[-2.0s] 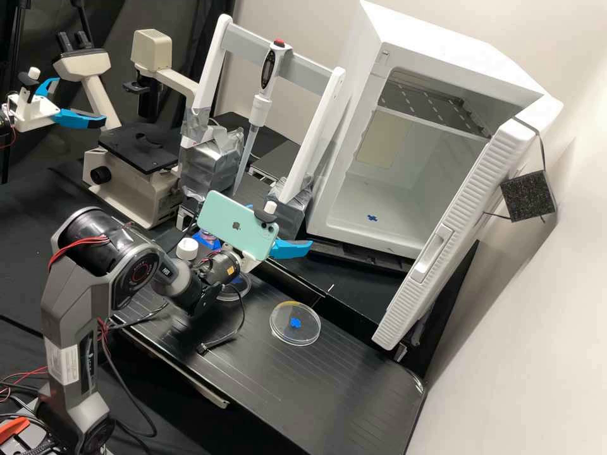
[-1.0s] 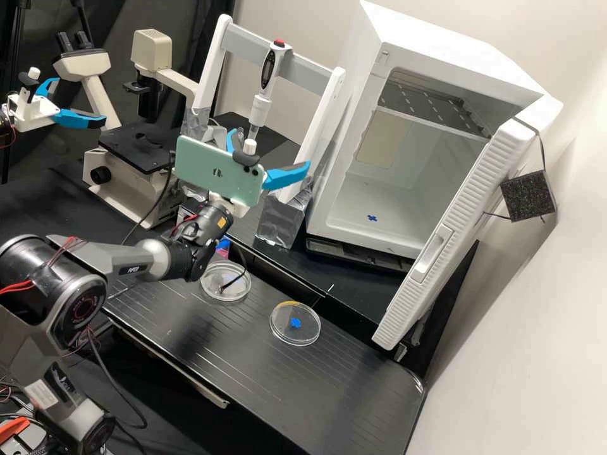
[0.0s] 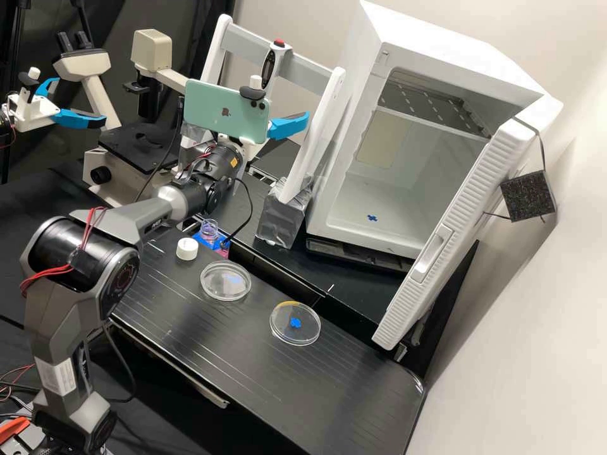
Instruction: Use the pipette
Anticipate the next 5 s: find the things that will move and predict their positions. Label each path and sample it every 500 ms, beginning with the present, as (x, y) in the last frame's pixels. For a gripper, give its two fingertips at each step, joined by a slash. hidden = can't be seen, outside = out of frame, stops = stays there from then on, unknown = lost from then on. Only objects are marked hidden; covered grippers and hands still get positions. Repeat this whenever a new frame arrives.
white pipette with red button: (260, 107) (260, 107) (260, 107) (260, 107) (260, 107) (260, 107) (262, 104) (269, 101) (260, 115) (251, 128) (240, 141)
robot's right gripper: (285, 108)/(267, 102) (280, 104)/(262, 98) (280, 106)/(262, 101) (278, 105)/(260, 100) (274, 102)/(256, 97) (274, 102)/(256, 98) (274, 101)/(256, 95) (288, 96)/(270, 89) (277, 111)/(259, 102) (263, 125)/(245, 116) (256, 132)/(238, 123)

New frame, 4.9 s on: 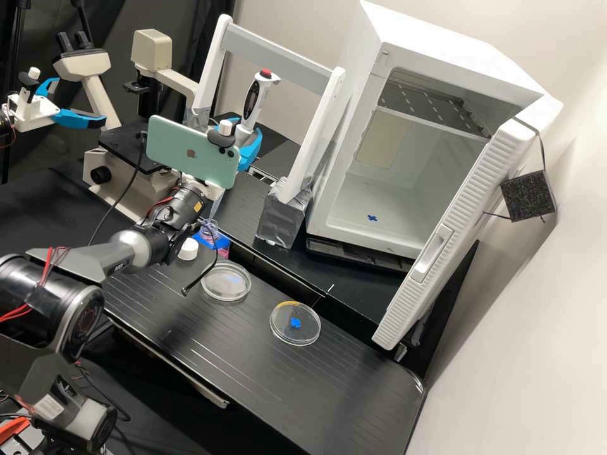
white pipette with red button: (241, 139) (239, 145) (236, 153) (230, 165) (224, 176) (232, 151) (246, 148) (265, 175) (264, 181) (244, 162) (248, 120)
robot's right gripper: (256, 134)/(238, 125) (255, 140)/(237, 132) (250, 149)/(232, 141) (240, 169)/(222, 162) (240, 171)/(222, 163) (251, 141)/(232, 133) (256, 137)/(235, 129) (285, 175)/(265, 165) (280, 179)/(259, 169) (266, 165)/(245, 156) (250, 96)/(228, 90)

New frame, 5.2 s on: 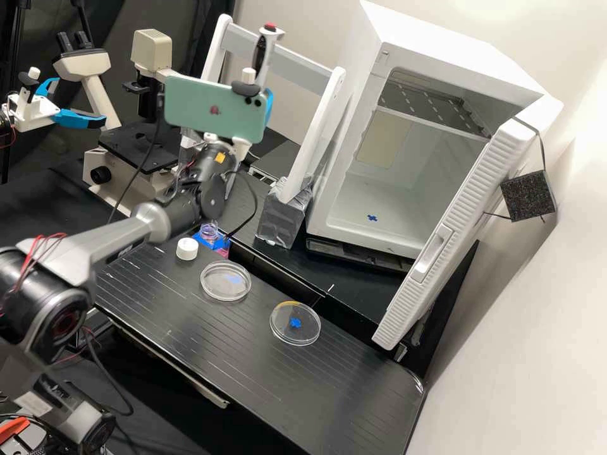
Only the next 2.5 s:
white pipette with red button: (252, 102) (269, 91) (257, 93) (253, 97) (251, 103) (250, 108)
robot's right gripper: (268, 95)/(247, 89) (290, 81)/(270, 74) (272, 75)/(253, 69) (277, 88)/(259, 81) (265, 96)/(247, 90) (288, 106)/(223, 82)

